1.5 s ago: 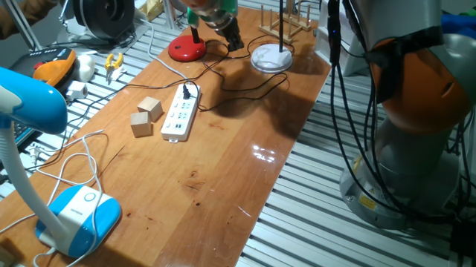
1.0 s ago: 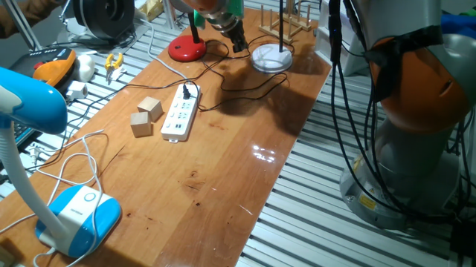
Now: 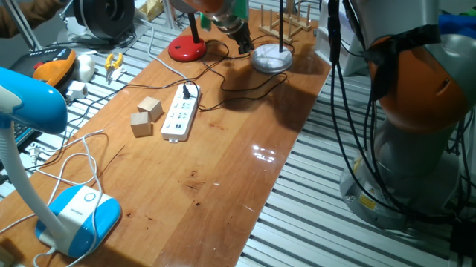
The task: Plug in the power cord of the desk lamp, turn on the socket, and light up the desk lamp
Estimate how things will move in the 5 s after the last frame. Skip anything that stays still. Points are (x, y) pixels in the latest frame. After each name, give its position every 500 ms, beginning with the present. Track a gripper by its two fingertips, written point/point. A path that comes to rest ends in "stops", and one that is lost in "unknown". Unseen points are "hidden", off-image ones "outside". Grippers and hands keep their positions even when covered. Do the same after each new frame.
gripper: (250, 49)/(250, 49) (251, 50)/(251, 50) (250, 51)/(250, 51) (250, 51)/(250, 51) (250, 51)/(250, 51) (250, 51)/(250, 51) (249, 51)/(249, 51) (249, 53)/(249, 53) (244, 55)/(244, 55) (241, 55)/(241, 55) (241, 58)/(241, 58)

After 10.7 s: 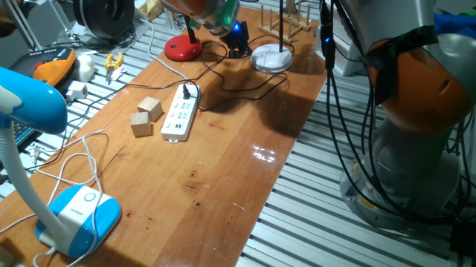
gripper: (248, 53)/(248, 53) (248, 53)/(248, 53) (248, 53)/(248, 53) (249, 53)/(249, 53) (255, 51)/(255, 51) (258, 51)/(258, 51) stops

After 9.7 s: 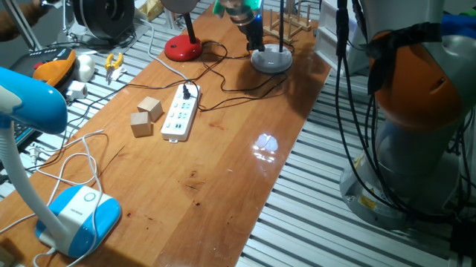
gripper: (261, 50)/(261, 50) (261, 50)/(261, 50) (253, 52)/(253, 52) (242, 53)/(242, 53) (235, 58)/(235, 58) (235, 57)/(235, 57) (235, 57)/(235, 57) (231, 57)/(231, 57) (215, 55)/(215, 55) (213, 65)/(213, 65) (219, 66)/(219, 66)

